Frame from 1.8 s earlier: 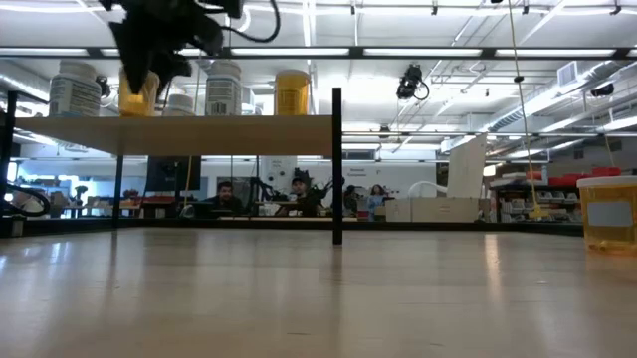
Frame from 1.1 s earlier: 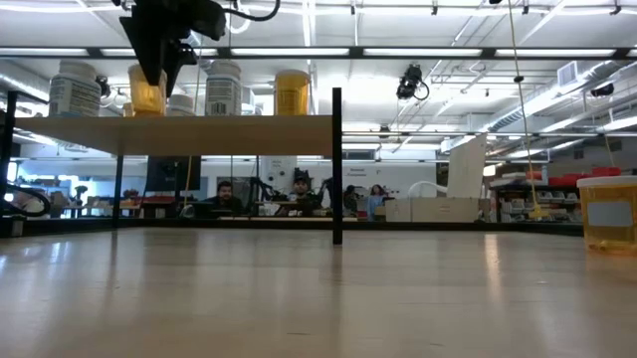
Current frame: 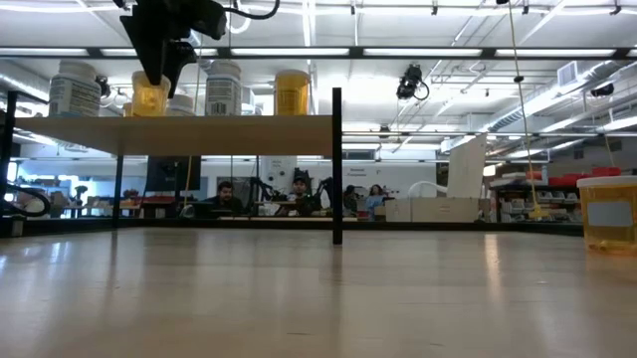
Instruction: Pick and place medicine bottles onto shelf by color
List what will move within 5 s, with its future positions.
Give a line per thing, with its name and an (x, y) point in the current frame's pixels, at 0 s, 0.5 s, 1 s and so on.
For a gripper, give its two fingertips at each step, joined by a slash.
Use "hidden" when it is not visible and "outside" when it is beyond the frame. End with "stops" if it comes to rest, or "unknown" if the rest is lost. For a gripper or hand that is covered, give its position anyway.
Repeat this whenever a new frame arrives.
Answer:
amber pill bottle with white label: (612, 214) (612, 214) (612, 214) (612, 214) (612, 214) (608, 202) (555, 143) (422, 76) (312, 41) (293, 135) (245, 179)
robot's left gripper: (169, 99)/(156, 86) (188, 77)/(178, 64) (204, 33)/(202, 17) (205, 2)/outside (202, 2)/outside (203, 1)/outside (203, 1)/outside (203, 1)/outside outside outside outside
robot's right gripper: outside/(506, 2) outside/(496, 23) (568, 99)/(560, 114) (626, 162)/(608, 167) (635, 203)/(625, 201) (627, 199)/(620, 199) (561, 101)/(562, 122) outside/(409, 6) (317, 2)/(332, 37) (290, 107)/(308, 130) (250, 148)/(274, 165)

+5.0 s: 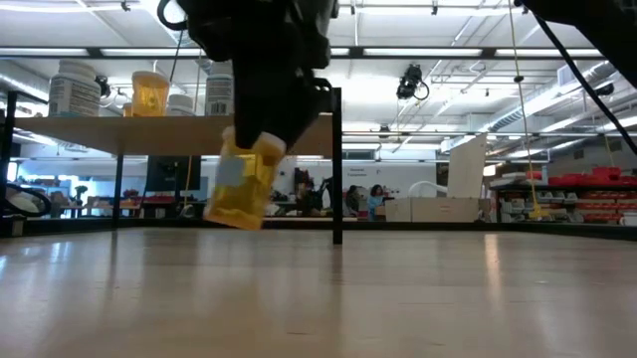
amber pill bottle with white label: (245, 179) (259, 209) (264, 213) stops
robot's left gripper: outside outside outside outside outside (250, 122)/(266, 83) (264, 152)/(296, 133) (258, 178)/(291, 164) (258, 194)/(296, 185) (260, 193)/(289, 186) (256, 195)/(280, 187)
robot's right gripper: (250, 148)/(274, 165) (258, 181)/(282, 192) (269, 114)/(299, 143) outside outside outside outside outside outside stops

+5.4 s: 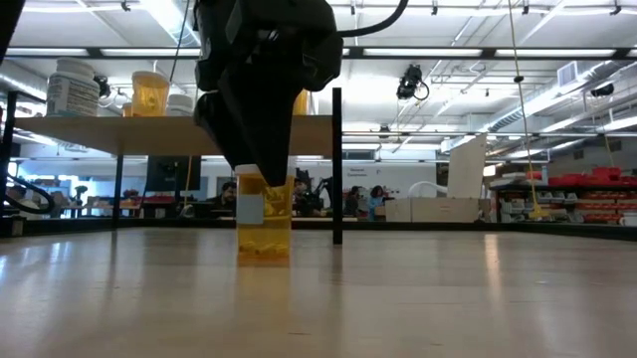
amber pill bottle with white label: (264, 213) (274, 188) (279, 124) (281, 35) (289, 1) (287, 14) (268, 42) hidden (241, 111) stops
robot's left gripper: (258, 195)/(278, 187) (255, 192)/(273, 183) (268, 127)/(282, 108) (283, 24)/outside outside (281, 11)/outside (268, 28)/(278, 16) (218, 91)/(224, 85) (231, 105)/(238, 100) (235, 113)/(243, 107) (235, 114)/(247, 105)

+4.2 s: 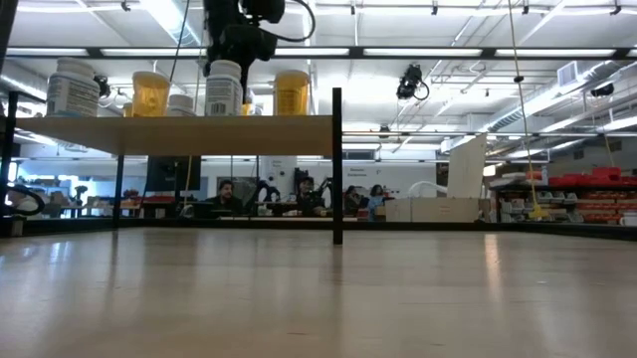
robot's left gripper: (233, 111)/(241, 105) (236, 113)/(245, 106) (235, 106)/(247, 97) (242, 47)/(255, 31) outside outside outside outside outside outside outside
robot's right gripper: outside outside outside outside outside/(335, 13) (268, 37)/(292, 60) (275, 66)/(298, 82) (278, 70)/(298, 88) (275, 76)/(295, 94) stops

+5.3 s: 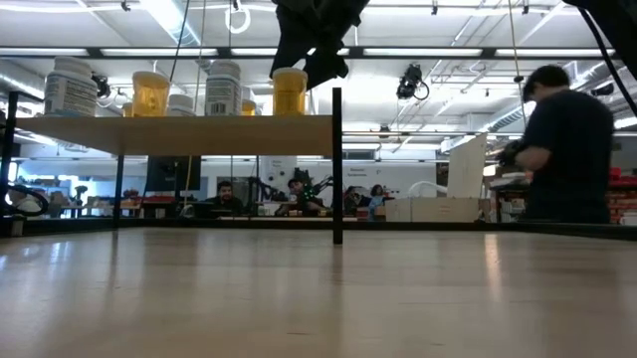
robot's right gripper: (273, 76)/(293, 93) (276, 79)/(291, 92) (284, 87)/(296, 96) (307, 102)/(319, 109) (309, 99)/(321, 106) (302, 93)/(314, 100) (297, 89)/(309, 97) (295, 87)/(310, 97) (301, 71)/(317, 83) (326, 40)/(340, 55) (363, 15)/(365, 17)

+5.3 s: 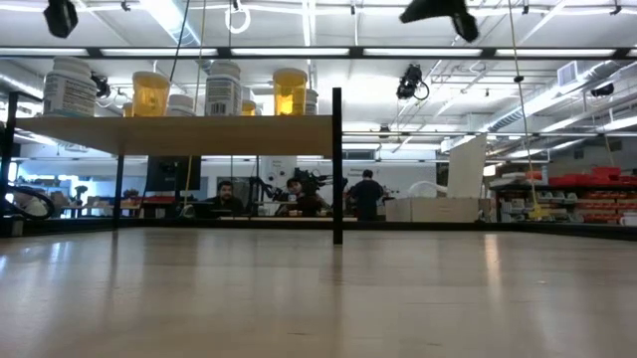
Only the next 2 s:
robot's right gripper: (397, 19)/(397, 19) (457, 33)/(457, 33) (474, 77)/(474, 77) (479, 108)/(479, 108) (476, 99)/(476, 99)

